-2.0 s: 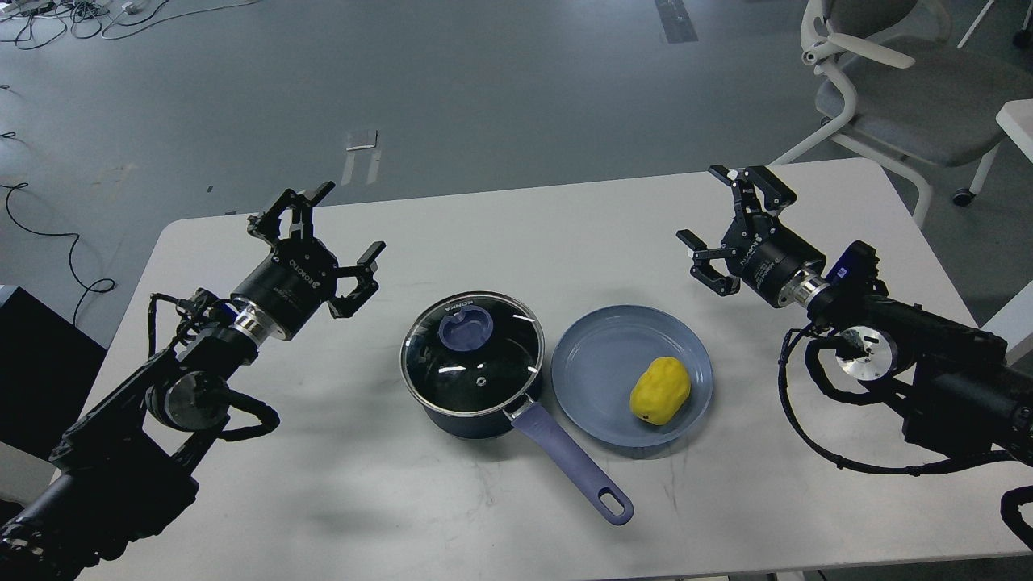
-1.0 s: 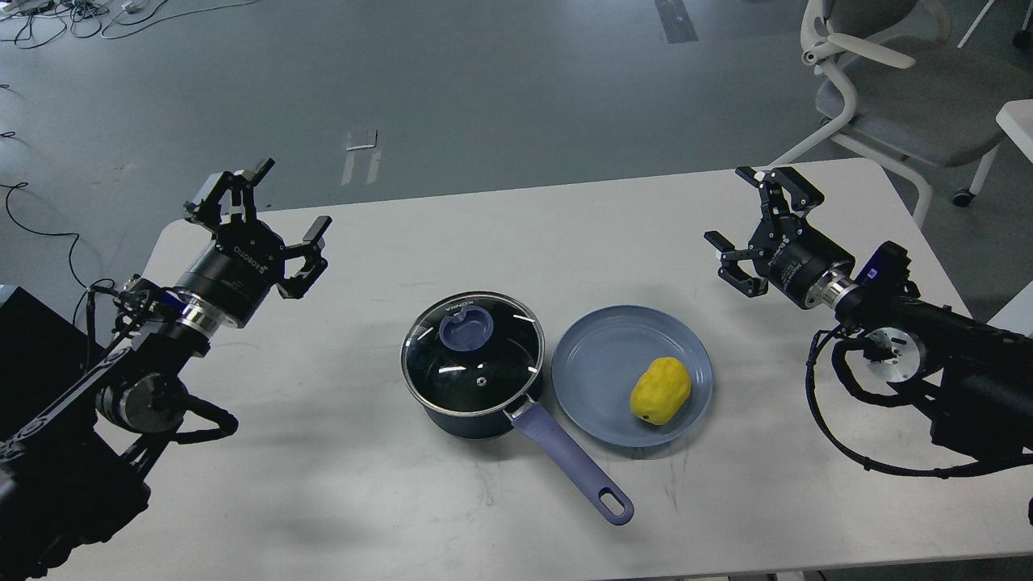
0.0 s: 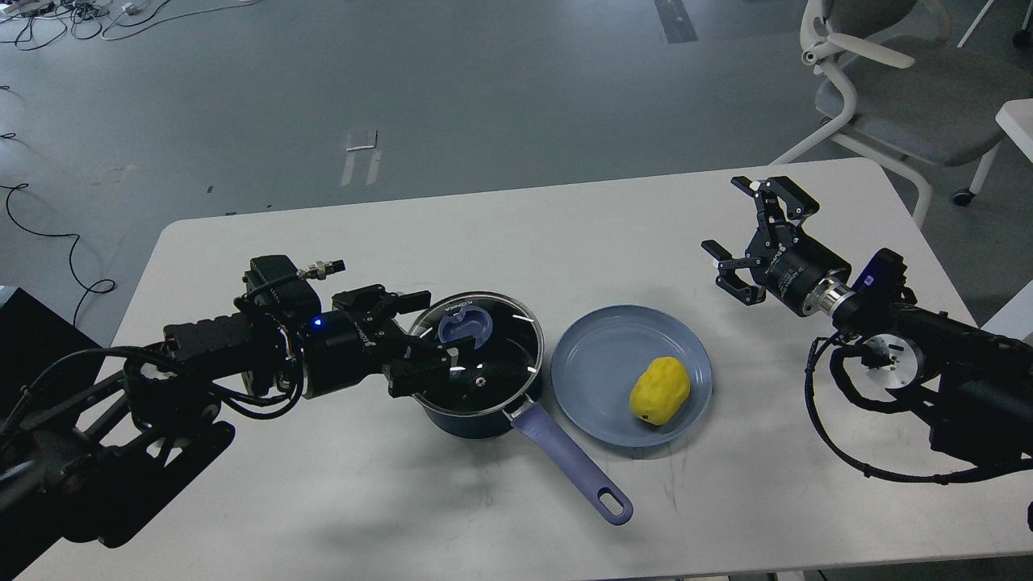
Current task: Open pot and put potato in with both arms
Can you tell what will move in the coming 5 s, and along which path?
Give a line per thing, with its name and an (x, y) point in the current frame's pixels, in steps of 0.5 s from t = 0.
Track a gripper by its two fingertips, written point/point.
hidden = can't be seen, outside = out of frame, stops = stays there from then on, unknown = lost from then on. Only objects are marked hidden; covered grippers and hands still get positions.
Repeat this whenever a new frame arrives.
glass lid with blue knob: (471, 350) (471, 350) (471, 350) (431, 328) (366, 319) (321, 363) (317, 385) stops
robot's left gripper: (478, 349)/(439, 307) (492, 365)/(454, 323) (497, 353)/(477, 332) (489, 335)/(478, 323) (375, 314)/(363, 303) (332, 365)/(319, 357) (338, 388)/(293, 363) (319, 321)/(273, 313) (238, 95)/(261, 155) (249, 92)/(274, 152) (252, 93)/(277, 153)
robot's right gripper: (732, 181)/(702, 240) (732, 180)/(702, 239) (732, 180)/(702, 239) (735, 180)/(705, 239) (736, 179)/(706, 238) (739, 177)/(709, 236) (739, 177)/(709, 236) (742, 165)/(713, 225) (660, 74)/(682, 127) (605, 308)/(632, 252) (725, 395)/(713, 322)

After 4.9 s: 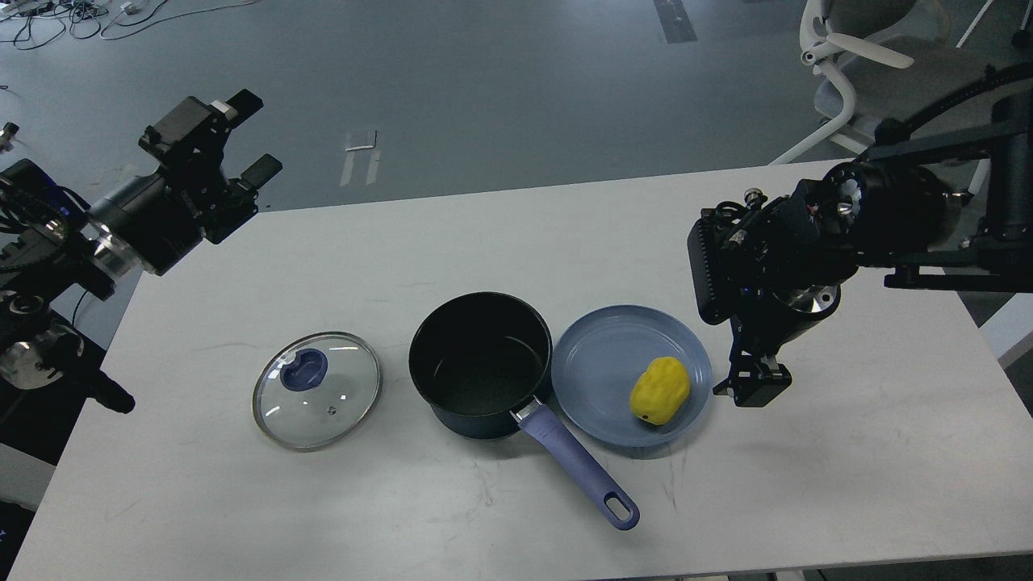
yellow potato: (660, 391) (660, 391) (660, 391) (660, 391) (659, 387) (657, 381) (643, 349) (561, 327) (537, 319) (517, 321) (492, 340)
robot's right gripper: (720, 390)/(710, 316) (712, 405)/(699, 336) (678, 426)/(663, 358) (665, 434)/(649, 366) (663, 433)/(648, 370) (661, 419)/(655, 392) (642, 379)/(637, 351) (561, 342)/(561, 314) (526, 344)/(528, 317) (502, 348)/(510, 323) (471, 371)/(480, 345)

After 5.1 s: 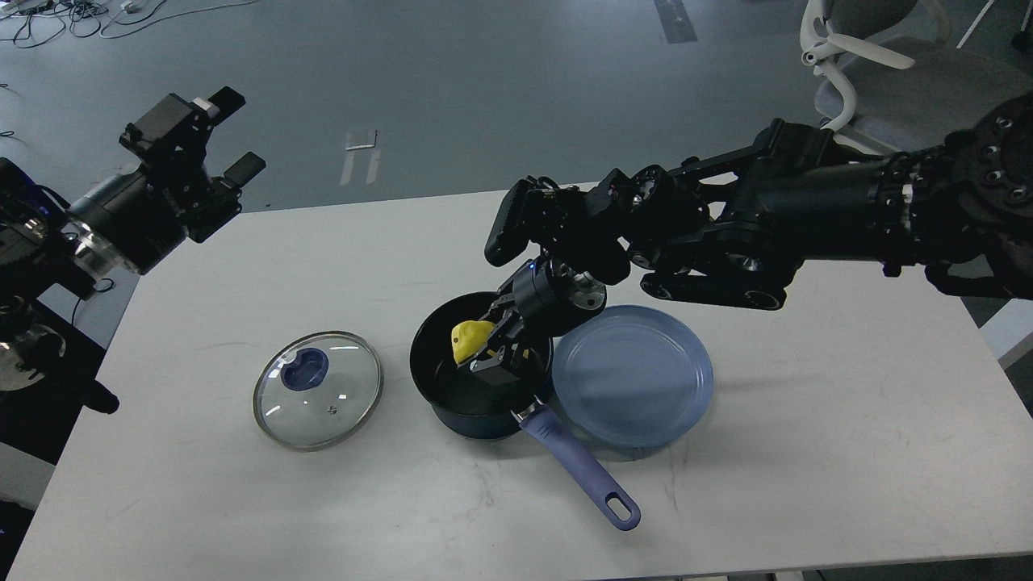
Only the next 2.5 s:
yellow potato: (487, 344) (492, 347) (470, 392) (479, 376) stops
robot's left gripper: (233, 90)/(259, 151) (228, 88)/(255, 150) (229, 89)/(256, 150) (228, 88)/(255, 150) (248, 99)/(275, 160) (268, 145)/(307, 203)
robot's right gripper: (471, 373)/(481, 346) (476, 379)/(489, 343) (474, 382)/(494, 327) (442, 332)/(472, 282) (536, 114)/(569, 149) (725, 126)/(692, 188)

